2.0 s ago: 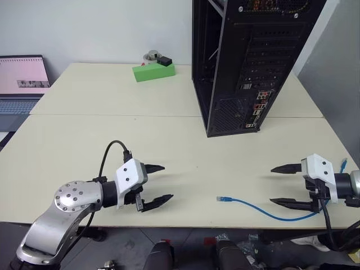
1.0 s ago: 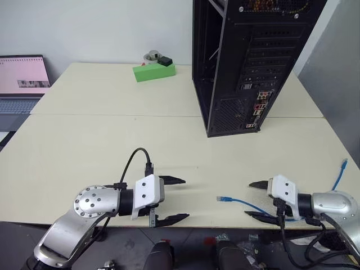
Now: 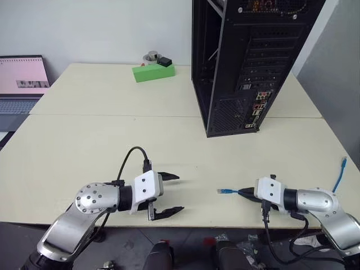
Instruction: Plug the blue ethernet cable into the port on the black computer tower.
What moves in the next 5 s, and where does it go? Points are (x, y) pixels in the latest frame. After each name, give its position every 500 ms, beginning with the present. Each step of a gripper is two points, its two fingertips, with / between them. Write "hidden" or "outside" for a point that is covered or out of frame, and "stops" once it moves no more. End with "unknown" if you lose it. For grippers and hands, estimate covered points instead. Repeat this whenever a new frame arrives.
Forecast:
blue ethernet cable: (290, 197) (269, 182) (264, 182) (263, 181) (264, 181) (264, 180) stops
left gripper: (179, 178)/(184, 208) (183, 164)/(190, 190) (190, 167)/(193, 182) (192, 167)/(192, 177) (193, 165)/(192, 173) (195, 164)/(192, 170) (196, 164)/(194, 170) (196, 163)/(194, 170) (197, 163)/(195, 169) stops
right gripper: (238, 191)/(237, 193) (215, 173)/(215, 176) (209, 174)/(209, 177) (210, 169)/(208, 177) (212, 163)/(208, 177) (213, 157)/(207, 177) (210, 158)/(204, 175) (208, 159)/(202, 175) (206, 159)/(201, 174) (205, 157)/(200, 173) (202, 159)/(198, 174)

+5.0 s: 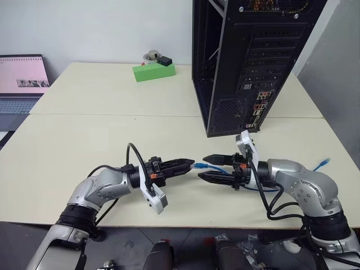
blue ethernet cable: (263, 178) (261, 178) (262, 180) (273, 174) (289, 163) (299, 159) (298, 159) stops
left gripper: (195, 161)/(192, 167) (194, 160)/(192, 166) (195, 162)/(192, 168) (181, 146)/(189, 168) (207, 129)/(226, 146) (215, 125)/(240, 140) (209, 120)/(241, 134) (208, 120)/(239, 134) stops
right gripper: (202, 159)/(198, 174) (202, 163)/(200, 168) (203, 164)/(201, 169) (223, 148)/(220, 152) (253, 123)/(250, 125) (265, 114)/(263, 116) (264, 114)/(261, 117) (263, 111)/(260, 114) stops

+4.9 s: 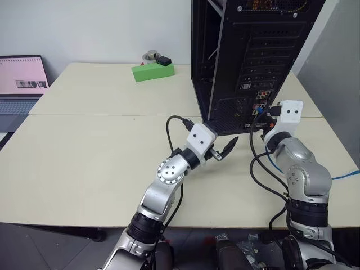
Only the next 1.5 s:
blue ethernet cable: (296, 157) (294, 156) (291, 154) (289, 153)
right gripper: (261, 111)/(258, 114) (260, 109)/(257, 112) (256, 108)/(253, 111) (256, 106)/(251, 112)

